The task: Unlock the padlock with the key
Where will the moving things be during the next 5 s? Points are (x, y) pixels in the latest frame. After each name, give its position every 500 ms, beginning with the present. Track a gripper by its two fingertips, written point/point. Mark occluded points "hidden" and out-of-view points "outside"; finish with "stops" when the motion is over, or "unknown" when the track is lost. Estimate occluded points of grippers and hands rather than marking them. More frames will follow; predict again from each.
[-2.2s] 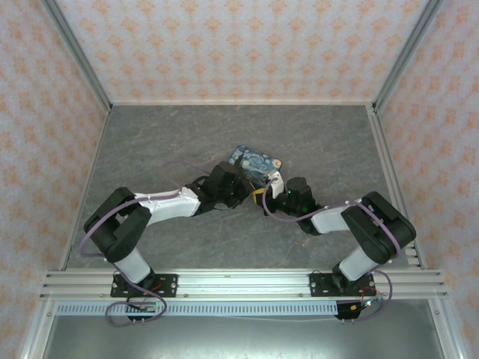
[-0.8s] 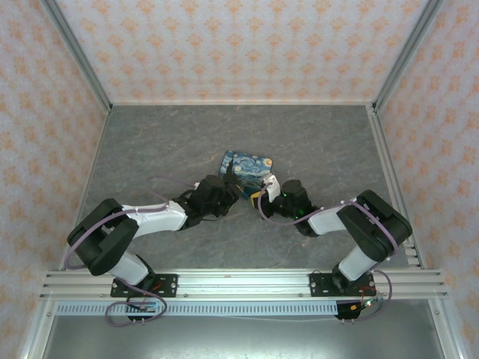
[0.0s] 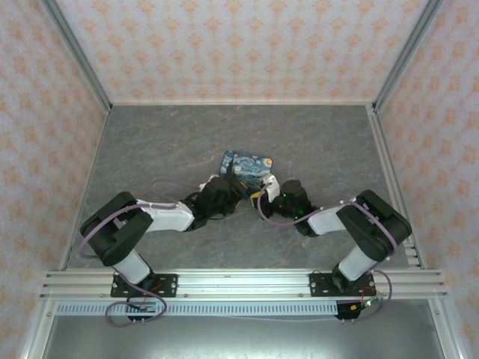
robot's left gripper: (240, 198)/(245, 189) (241, 201)/(246, 192) (243, 198)/(246, 193) (245, 197)/(247, 193) (246, 196)/(248, 192) (246, 195)/(248, 191) (245, 193)/(246, 189) (244, 191)/(246, 187) (247, 190)/(249, 187) (252, 195)/(254, 191) (251, 197)/(253, 194)
robot's right gripper: (252, 197)/(252, 197) (251, 197)/(251, 197) (251, 197)/(251, 197) (252, 197)/(252, 197) (253, 196)/(253, 196) (251, 194)/(252, 194) (249, 191)/(250, 191) (247, 189)/(247, 189) (249, 189)/(252, 187) (259, 191)/(267, 184) (265, 190)/(278, 185)

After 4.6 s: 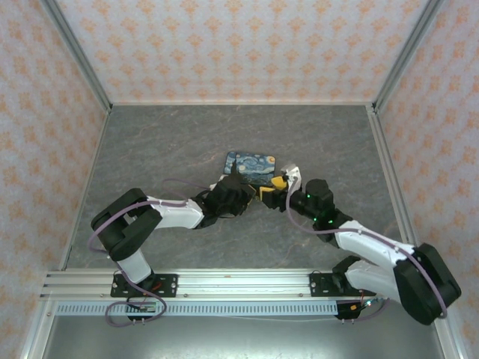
robot's left gripper: (252, 196)/(254, 192) (251, 197)/(253, 194) (251, 197)/(253, 194) (252, 197)/(254, 193) (252, 197)/(254, 193) (245, 194)/(252, 183) (244, 199)/(248, 190) (248, 196)/(250, 190) (248, 193)/(248, 193) stops
robot's right gripper: (261, 188)/(272, 181) (265, 193)/(277, 190) (257, 203)/(264, 202) (255, 197)/(259, 197) (257, 196)/(257, 196) (255, 193)/(255, 193) (255, 192)/(255, 192) (255, 193)/(255, 193) (257, 193)/(261, 196) (267, 186)/(283, 179) (263, 207)/(275, 193)

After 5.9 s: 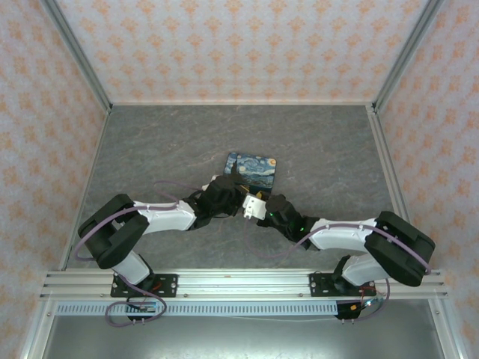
robot's left gripper: (246, 192)/(246, 192) (246, 192)/(246, 192) (245, 191)/(245, 191) (240, 190)/(240, 190) (243, 193)/(243, 192) (243, 192)/(243, 192) (243, 192)/(243, 192) (243, 192)/(243, 191) (242, 191)/(242, 191) (239, 189)/(239, 188) (235, 193)/(241, 183)
robot's right gripper: (255, 202)/(258, 195) (253, 199)/(255, 196) (252, 197)/(252, 197) (247, 197)/(247, 197) (246, 202)/(251, 196) (250, 201)/(254, 195) (249, 199)/(252, 195) (249, 197)/(249, 197) (247, 196)/(247, 196) (245, 194)/(245, 194) (250, 191)/(250, 191)

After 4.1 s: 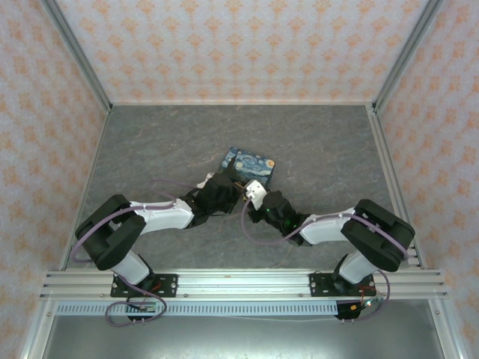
Starry Night tin box: (245, 171) (245, 170) (249, 171) (248, 171) (248, 171) (248, 171) (247, 172) (246, 174) (244, 180) stops
small blue padlock: hidden hidden (245, 188) (247, 190) (245, 191) (242, 194) (241, 195) (242, 197) (245, 200) stops
small silver key: hidden hidden hidden hidden (247, 200) (238, 202) (237, 202) (239, 203) (245, 207) stops
robot's left gripper: (241, 190)/(241, 190) (239, 190)/(240, 187) (231, 193)/(238, 182) (207, 189)/(219, 177) (204, 180)/(219, 168) (210, 163)/(230, 153) (218, 170)/(237, 162) (221, 175)/(236, 167) (212, 186)/(229, 177) (197, 177)/(217, 166) (194, 176)/(214, 164)
robot's right gripper: (247, 195)/(247, 195) (245, 194)/(245, 194) (251, 193)/(251, 193) (253, 197)/(254, 197) (251, 200)/(251, 200) (258, 193)/(269, 204) (268, 178)/(283, 191) (256, 159)/(270, 170) (262, 154)/(277, 163) (276, 162)/(291, 171) (274, 178)/(283, 184)

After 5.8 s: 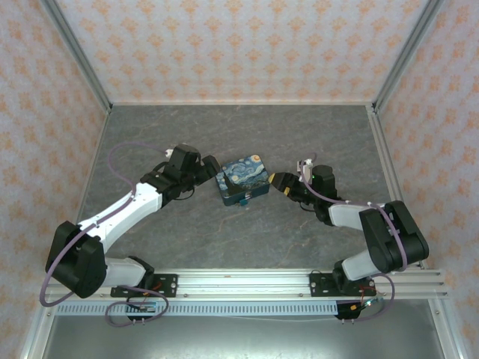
Starry Night tin box: (243, 180) (244, 180) (244, 180) (240, 176) (237, 173) stops
small blue padlock: (245, 200) (245, 200) (245, 200) (246, 195) stops
small silver key: (245, 207) (245, 207) (245, 207) (244, 202) stops
robot's left gripper: (194, 177)/(214, 165) (194, 178)/(214, 166) (203, 184)/(224, 174) (205, 189)/(226, 179) stops
robot's right gripper: (270, 179)/(278, 184) (268, 179)/(276, 184) (262, 185)/(269, 189) (251, 181)/(258, 185) (252, 185)/(259, 187) (248, 183)/(255, 185) (245, 183)/(250, 185) (244, 183)/(250, 185) (244, 182)/(249, 184) (245, 184)/(248, 185) (247, 186)/(248, 186)

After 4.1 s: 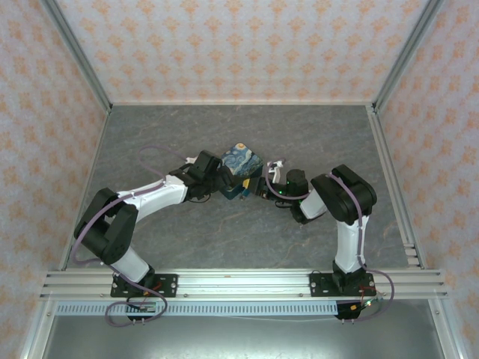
small blue padlock: (245, 191) (246, 191) (246, 192) (248, 191) (251, 187) (257, 179) (266, 180) (276, 213) (275, 224) stops
small silver key: (242, 198) (243, 199) (244, 200) (246, 199) (248, 196) (252, 187) (262, 188) (274, 222) (274, 231) stops
robot's left gripper: (208, 188)/(227, 177) (208, 188)/(227, 177) (207, 188)/(227, 177) (207, 188)/(226, 177) (207, 188)/(227, 178) (208, 188)/(228, 178) (197, 183)/(217, 173) (193, 176)/(214, 166) (185, 178)/(206, 167) (165, 173)/(189, 164) (140, 168)/(168, 164)
robot's right gripper: (244, 183)/(249, 184) (245, 184)/(248, 185) (247, 186)/(248, 186) (250, 186)/(250, 186) (255, 183)/(255, 183) (262, 175)/(262, 175) (272, 176)/(272, 176) (279, 207)/(279, 207) (276, 216)/(277, 217) (292, 180)/(311, 183) (322, 175)/(348, 180)

